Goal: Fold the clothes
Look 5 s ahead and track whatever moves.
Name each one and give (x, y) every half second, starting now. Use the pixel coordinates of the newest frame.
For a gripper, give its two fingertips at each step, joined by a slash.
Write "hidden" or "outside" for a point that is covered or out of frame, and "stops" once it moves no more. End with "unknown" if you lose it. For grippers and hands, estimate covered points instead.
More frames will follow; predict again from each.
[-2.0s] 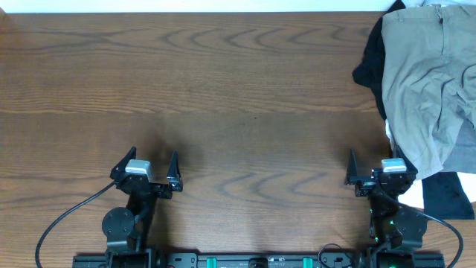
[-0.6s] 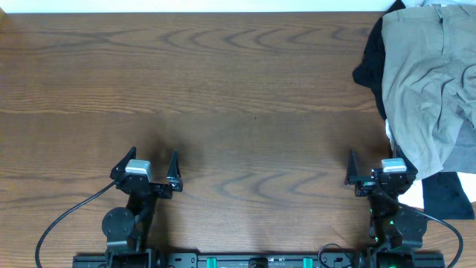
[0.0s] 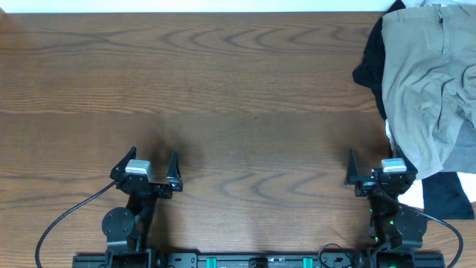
khaki shorts: (431, 86) (431, 86) (431, 86) (431, 86) (431, 86) (431, 86) (431, 86) (431, 86) (432, 85) (433, 82) (348, 93)
robot's left gripper: (139, 148)/(178, 154) (139, 148)/(178, 154) (140, 149)/(178, 154) (141, 141)/(179, 146) (145, 95)/(182, 98) (170, 76)/(203, 81) (182, 79)/(214, 84) (181, 75)/(213, 80) (181, 75)/(213, 80) (181, 70)/(213, 76) (136, 66)/(171, 65)
robot's right gripper: (351, 150)/(394, 147) (352, 148)/(395, 145) (352, 145)/(397, 140) (349, 142)/(395, 134) (343, 86)/(384, 70) (336, 41)/(368, 34) (375, 38)/(409, 41) (383, 57)/(406, 60) (406, 61)/(406, 61) (389, 38)/(389, 38) (276, 37)/(276, 37)

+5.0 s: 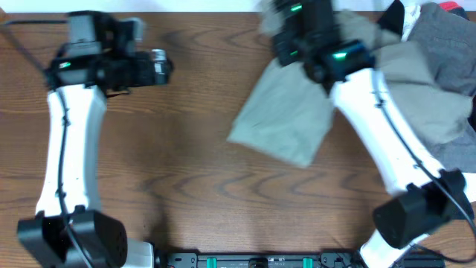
khaki shorts: (348, 93) (303, 104) (296, 104) (294, 104) (281, 105) (249, 109) (216, 112) (217, 111) (220, 110) (254, 104) (254, 104)
robot's left gripper: (136, 66)/(171, 65) (124, 72)/(159, 69) (154, 68)/(183, 69) (200, 59)/(222, 65) (213, 68)/(227, 72) (200, 68)/(201, 68) (128, 84)/(133, 82) (102, 83)/(128, 71) (95, 81)/(124, 67) (103, 80)/(132, 68) (158, 54)/(186, 62)
robot's right gripper: (276, 37)/(276, 37) (218, 81)/(234, 68) (270, 70)/(297, 59) (292, 74)/(321, 66) (294, 82)/(321, 75) (296, 95)/(316, 92) (294, 102)/(301, 101) (286, 113)/(286, 113) (302, 90)/(302, 90) (320, 61)/(331, 61) (299, 56)/(328, 54)

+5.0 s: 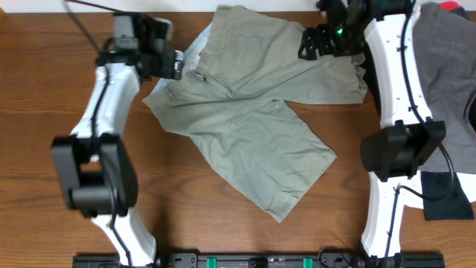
khaki shorts: (254, 104) (254, 104) (235, 104) (197, 104) (193, 104) (197, 104) (215, 100) (232, 99) (239, 98) stops
robot's left gripper: (158, 54)/(186, 62) (176, 75)/(193, 81) (178, 83)/(179, 84) (106, 67)/(124, 60) (102, 83)/(133, 72) (99, 83)/(130, 71) (105, 91)/(136, 78) (111, 92)/(140, 78) (107, 94)/(139, 88) (107, 107)/(140, 102) (103, 113)/(134, 106)
robot's right gripper: (299, 56)/(328, 54) (297, 56)/(326, 53) (296, 56)/(326, 52) (284, 63)/(313, 59) (278, 72)/(278, 72) (278, 97)/(278, 97) (298, 81)/(298, 81) (321, 61)/(330, 62) (302, 65)/(330, 65) (263, 114)/(284, 107) (259, 160)/(282, 147)

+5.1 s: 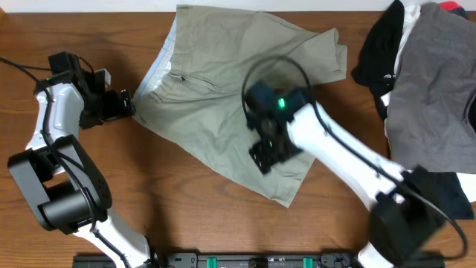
khaki shorts: (239, 98) (239, 98) (239, 98) (239, 97) (238, 91) (235, 86) (235, 99) (236, 115) (234, 115) (229, 102) (225, 93)
robot's left gripper: (105, 115)/(136, 108) (105, 101)/(136, 96) (124, 106)/(154, 104) (131, 106)/(147, 104) (142, 118)/(143, 117) (137, 124)/(138, 124) (140, 132)/(141, 132) (128, 148)/(129, 148) (132, 118)/(133, 117) (130, 90)/(131, 90) (119, 67)/(135, 58)
robot's right gripper: (262, 171)/(285, 159) (278, 199)/(300, 193) (270, 208)/(292, 201) (280, 202)/(290, 200) (311, 186)/(311, 186) (343, 148)/(343, 148) (365, 140)/(365, 140) (367, 117)/(367, 117) (334, 72)/(334, 72) (315, 43)/(315, 43) (298, 40)/(311, 38)

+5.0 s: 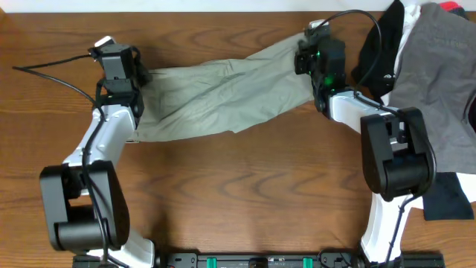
khaki shorts: (225, 93) (221, 89) (220, 89) (220, 89) (220, 89) (220, 89) (219, 90) (216, 95) (213, 99) (224, 97) (239, 94)
robot's left gripper: (119, 67)/(135, 58) (110, 83)/(142, 66) (117, 107)/(151, 96) (112, 107)/(145, 95) (99, 96)/(132, 85) (106, 110)/(136, 100) (125, 109)/(141, 104) (132, 106)/(132, 106) (129, 87)/(130, 87) (221, 70)/(221, 70) (265, 83)/(265, 83)
robot's right gripper: (298, 40)/(311, 38) (281, 49)/(312, 43) (296, 63)/(324, 60) (293, 57)/(293, 57) (284, 67)/(284, 67) (284, 68)/(284, 68) (284, 69)/(284, 69) (284, 73)/(284, 73) (276, 87)/(276, 87) stops

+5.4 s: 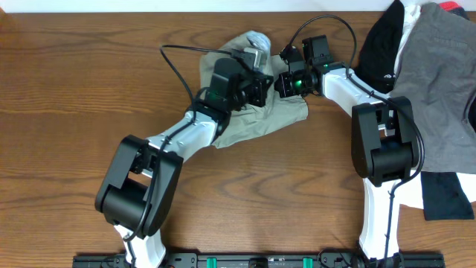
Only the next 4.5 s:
khaki shorts: (251, 92) (252, 94) (252, 96) (252, 97) (252, 97) (252, 97) (253, 94) (259, 84) stops
robot's left gripper: (275, 78)/(276, 78) (264, 72)/(291, 80) (223, 43)/(251, 47) (202, 69)/(231, 71) (201, 70)/(230, 73) (200, 70)/(229, 73) (200, 70)/(229, 73) (200, 70)/(229, 73) (197, 75)/(224, 81) (180, 73)/(209, 79)
robot's right gripper: (275, 88)/(275, 88) (275, 87)/(275, 87) (300, 71)/(307, 72) (275, 68)/(285, 65) (281, 74)/(294, 70) (288, 76)/(295, 74) (283, 57)/(283, 57) (295, 52)/(316, 50) (310, 58)/(310, 58) (288, 94)/(288, 94)

